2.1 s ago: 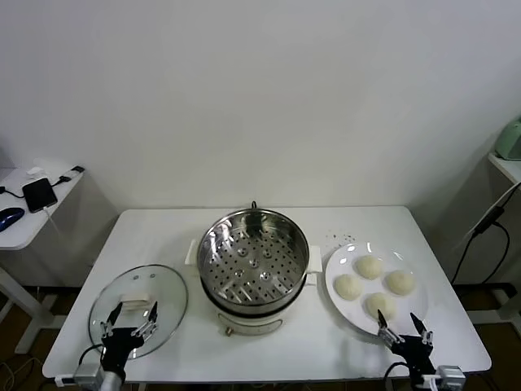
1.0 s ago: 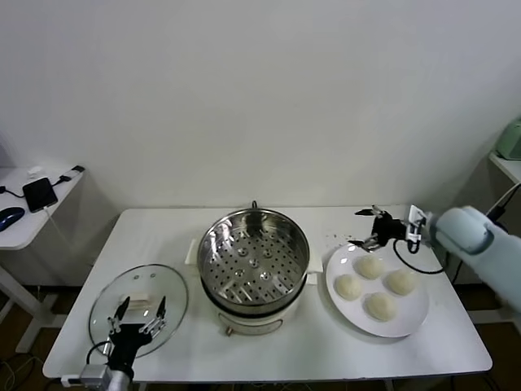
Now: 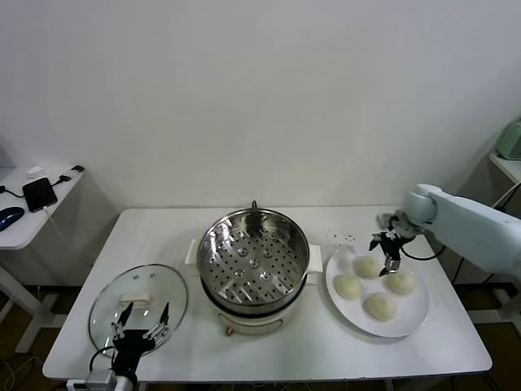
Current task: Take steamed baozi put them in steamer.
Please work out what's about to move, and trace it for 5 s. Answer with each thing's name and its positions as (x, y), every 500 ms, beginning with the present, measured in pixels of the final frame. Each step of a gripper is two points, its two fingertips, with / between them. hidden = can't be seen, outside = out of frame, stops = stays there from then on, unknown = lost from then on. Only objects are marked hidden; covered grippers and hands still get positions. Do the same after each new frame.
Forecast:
white baozi: (370, 266) (368, 266) (369, 266) (369, 265) (362, 256) (322, 219) (279, 228) (260, 237) (256, 239) stops
robot's left gripper: (131, 305)/(166, 304) (135, 305)/(170, 305) (139, 305)/(174, 306) (140, 305)/(175, 306) (139, 304)/(174, 305) (145, 299)/(180, 300) (147, 298)/(182, 300) stops
robot's right gripper: (369, 252)/(377, 278) (365, 253)/(371, 278) (367, 252)/(373, 277) (370, 256)/(376, 279) (369, 243)/(375, 264) (311, 203)/(328, 224) (261, 230)/(287, 238) (247, 238)/(271, 242) (242, 235)/(271, 240) (263, 220)/(293, 231) (353, 228)/(375, 254)

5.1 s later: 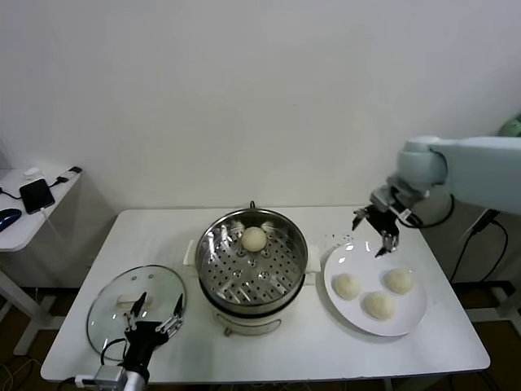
white baozi: (348, 287) (348, 287) (349, 285) (350, 284) (353, 263) (326, 228) (265, 235) (234, 256) (225, 260) stops
robot's right gripper: (359, 237)/(378, 265) (359, 268)/(368, 298) (348, 271)/(353, 299) (346, 275)/(349, 297) (357, 254)/(362, 276) (322, 207)/(327, 230) (256, 230)/(260, 255) (231, 247)/(233, 271) (226, 245)/(228, 274) (271, 216)/(279, 246) (374, 240)/(386, 271)

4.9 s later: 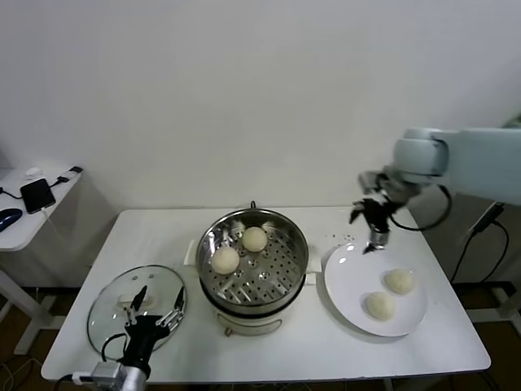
white baozi: (381, 305) (381, 305) (381, 305) (380, 291) (378, 276) (348, 237) (271, 240) (248, 281) (246, 288) stops
robot's right gripper: (361, 229)/(373, 259) (390, 273)/(401, 304) (386, 289)/(394, 321) (379, 291)/(386, 320) (378, 285)/(383, 306) (343, 205)/(354, 226) (259, 241)/(284, 251) (239, 280)/(265, 281) (235, 290)/(262, 291) (235, 269)/(270, 275) (316, 196)/(340, 220)

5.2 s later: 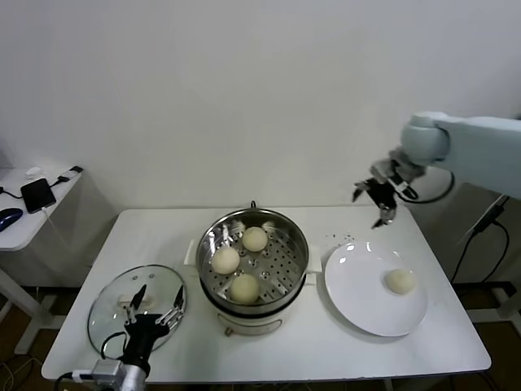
white baozi: (401, 282) (401, 282) (401, 282) (396, 277) (374, 245) (349, 224) (315, 244) (282, 264) stops
robot's left gripper: (144, 287)/(181, 287) (145, 292)/(181, 291) (145, 294)/(181, 294) (146, 294)/(182, 294) (145, 291)/(182, 291) (149, 285)/(185, 286) (147, 284)/(183, 284) (147, 284)/(183, 284) (147, 284)/(184, 285) (143, 283)/(179, 282) (136, 280)/(172, 278)
robot's right gripper: (359, 204)/(376, 231) (399, 249)/(410, 277) (401, 265)/(409, 292) (399, 270)/(406, 295) (394, 257)/(400, 279) (342, 208)/(347, 232) (297, 232)/(300, 256) (285, 253)/(287, 277) (279, 248)/(282, 279) (277, 202)/(272, 232) (330, 164)/(308, 182)

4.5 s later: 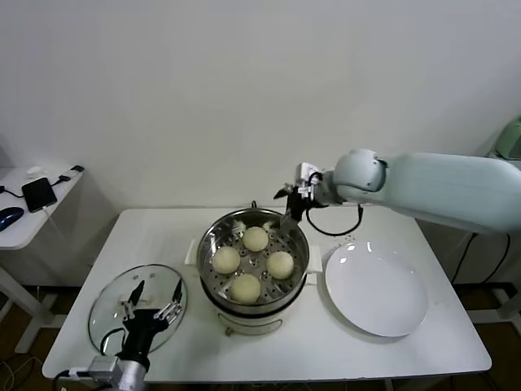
glass lid with white handle: (138, 311) (138, 311) (138, 311) (138, 311) (138, 311) (138, 311) (138, 311) (138, 311) (132, 308) (115, 284) (149, 251)
robot's left gripper: (143, 283)/(179, 282) (136, 280)/(172, 278) (125, 277)/(162, 275) (96, 278)/(135, 284) (100, 298)/(123, 311) (121, 296)/(133, 311) (125, 285)/(134, 300) (127, 289)/(130, 297) (126, 291)/(127, 292) (100, 271)/(101, 272) (118, 230)/(120, 231)
robot's right gripper: (277, 202)/(272, 232) (330, 164)/(308, 182) (390, 202)/(362, 210) (397, 272)/(367, 273) (396, 286)/(366, 285) (400, 290)/(369, 289) (402, 292)/(370, 291) (398, 294)/(366, 292) (398, 293)/(366, 291) (400, 290)/(368, 289) (399, 288)/(366, 289)

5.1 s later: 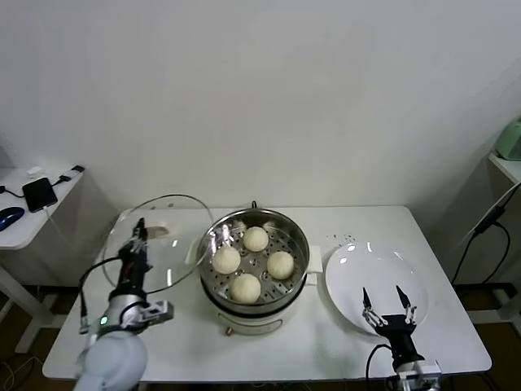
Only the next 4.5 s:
glass lid with white handle: (159, 244) (220, 236) (245, 248) (254, 255) stops
robot's left gripper: (132, 223)/(133, 225) (199, 212)/(200, 214) (242, 220)/(242, 222) (245, 227)/(245, 229) (244, 230)/(244, 232) (244, 232)/(245, 238) (242, 225)/(249, 246) (193, 211)/(226, 230) (140, 249)/(176, 256) (134, 283)/(168, 285)
robot's right gripper: (399, 289)/(366, 289) (399, 293)/(365, 293) (404, 296)/(370, 296) (407, 297)/(373, 296) (406, 297)/(372, 296) (405, 298)/(371, 298) (400, 300)/(367, 300) (406, 297)/(371, 296) (410, 298)/(375, 295) (405, 300)/(371, 297)

